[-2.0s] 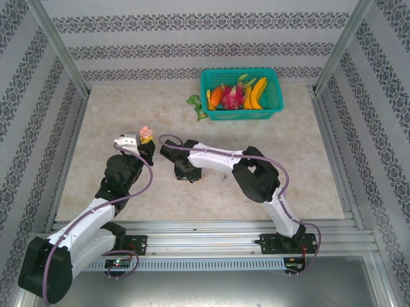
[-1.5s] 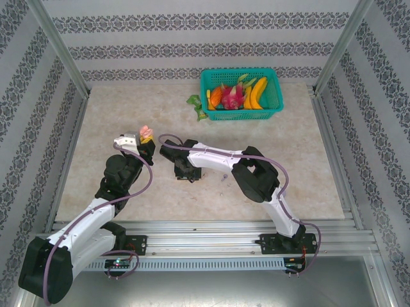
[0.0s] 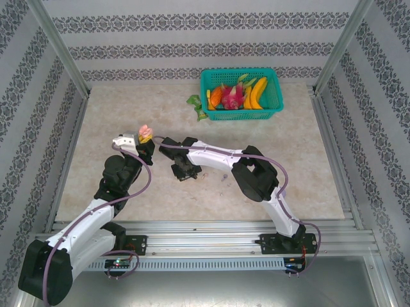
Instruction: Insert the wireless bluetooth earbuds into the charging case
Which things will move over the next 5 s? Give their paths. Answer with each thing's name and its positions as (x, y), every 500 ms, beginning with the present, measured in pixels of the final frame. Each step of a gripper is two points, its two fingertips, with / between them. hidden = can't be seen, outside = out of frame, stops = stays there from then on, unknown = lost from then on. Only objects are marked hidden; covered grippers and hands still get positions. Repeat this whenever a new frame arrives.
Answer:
robot's right gripper: (185, 177)/(189, 175) (187, 179)/(192, 176) (184, 179)/(192, 176) (187, 174)/(196, 172) (184, 175)/(192, 173) (185, 178)/(192, 176) (187, 178)/(192, 176) (188, 178)/(192, 176) (191, 179)/(194, 178) (196, 168)/(200, 168) (197, 162)/(200, 161)

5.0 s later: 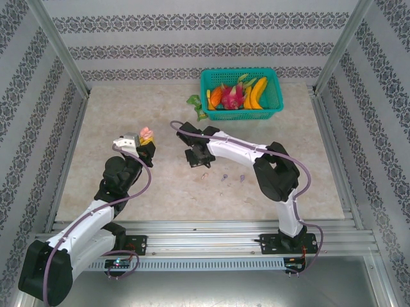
robot's right gripper: (197, 162)/(200, 162) (191, 179)/(194, 178) (188, 178)/(194, 176) (186, 177)/(195, 175) (183, 181)/(192, 179) (186, 180)/(195, 178) (184, 178)/(192, 177) (185, 180)/(193, 178) stops

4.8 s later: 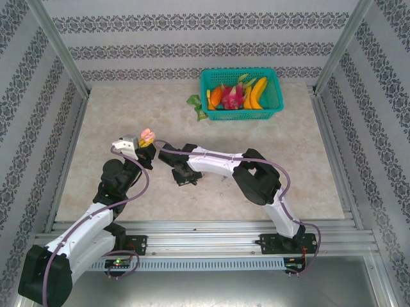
pink charging case: (147, 135) (149, 136) (174, 136) (203, 130) (214, 120) (215, 122) stops
robot's left gripper: (149, 139)/(153, 140) (151, 139)/(154, 140) (175, 139)/(177, 141) (203, 133)/(205, 136) (214, 123)/(217, 126) (216, 124)/(218, 129) stops
robot's right gripper: (187, 181)/(190, 180) (193, 172)/(196, 172) (211, 136)/(215, 136) (221, 117)/(225, 116) (220, 116)/(223, 115) (219, 122)/(222, 121) stops

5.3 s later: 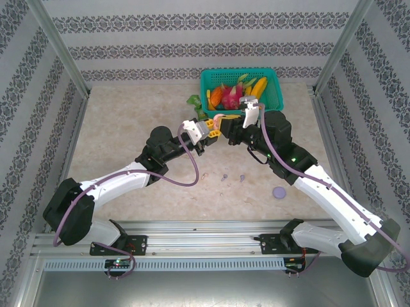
pink charging case: (218, 122) (219, 123) (220, 123) (211, 126) (199, 129) (184, 128) (173, 126) stops
pink earbud: hidden hidden hidden hidden (200, 132) (184, 130) (174, 129) stops
robot's left gripper: (219, 125)/(221, 129) (219, 126)/(222, 130) (220, 127)/(223, 131) (217, 128)/(220, 132) (198, 133)/(201, 136) (180, 130)/(183, 133) (173, 129)/(177, 132) stops
robot's right gripper: (220, 120)/(222, 119) (218, 125)/(220, 124) (215, 127)/(223, 123) (230, 111)/(242, 109) (229, 139)/(241, 142) (206, 170)/(217, 174) (200, 171)/(209, 176) (203, 175)/(210, 178) stops

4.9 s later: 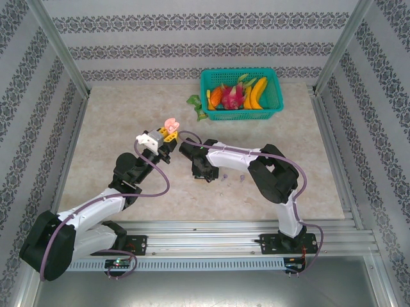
pink charging case: (171, 125) (171, 125) (178, 127) (186, 128) (197, 126) (208, 125) (211, 125) (211, 126) stops
pink earbud: (172, 128) (172, 128) (179, 129) (186, 130) (197, 129) (207, 128) (210, 128) stops
robot's left gripper: (172, 129)/(176, 131) (172, 129)/(176, 131) (174, 130)/(178, 133) (186, 131)/(189, 134) (204, 131)/(207, 134) (210, 129)/(212, 133) stops
robot's right gripper: (202, 176)/(209, 177) (204, 176)/(208, 176) (211, 160)/(215, 161) (223, 124)/(227, 125) (219, 114)/(223, 114) (217, 120)/(221, 119) (217, 122)/(221, 121) (216, 122)/(219, 122) (214, 124)/(218, 123) (212, 126)/(219, 125) (218, 115)/(229, 115)

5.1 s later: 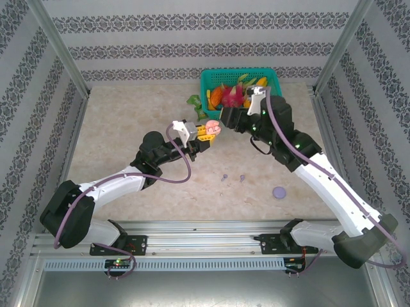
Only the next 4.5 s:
pink charging case: (213, 128) (213, 130) (208, 130) (200, 129) (190, 137) (187, 144) stops
robot's left gripper: (212, 131)/(214, 135) (212, 133)/(214, 137) (213, 136)/(215, 139) (199, 131)/(202, 133) (189, 139)/(191, 138) (187, 147)/(191, 145) (172, 146)/(188, 138) (162, 140)/(179, 132) (166, 140)/(184, 132) (167, 140)/(184, 133)
robot's right gripper: (223, 111)/(234, 111) (211, 113)/(219, 114) (216, 124)/(223, 125) (255, 137)/(266, 143) (274, 157)/(286, 166) (276, 161)/(291, 171) (280, 166)/(296, 179) (278, 183)/(293, 196) (273, 186)/(286, 199) (274, 188)/(285, 198)

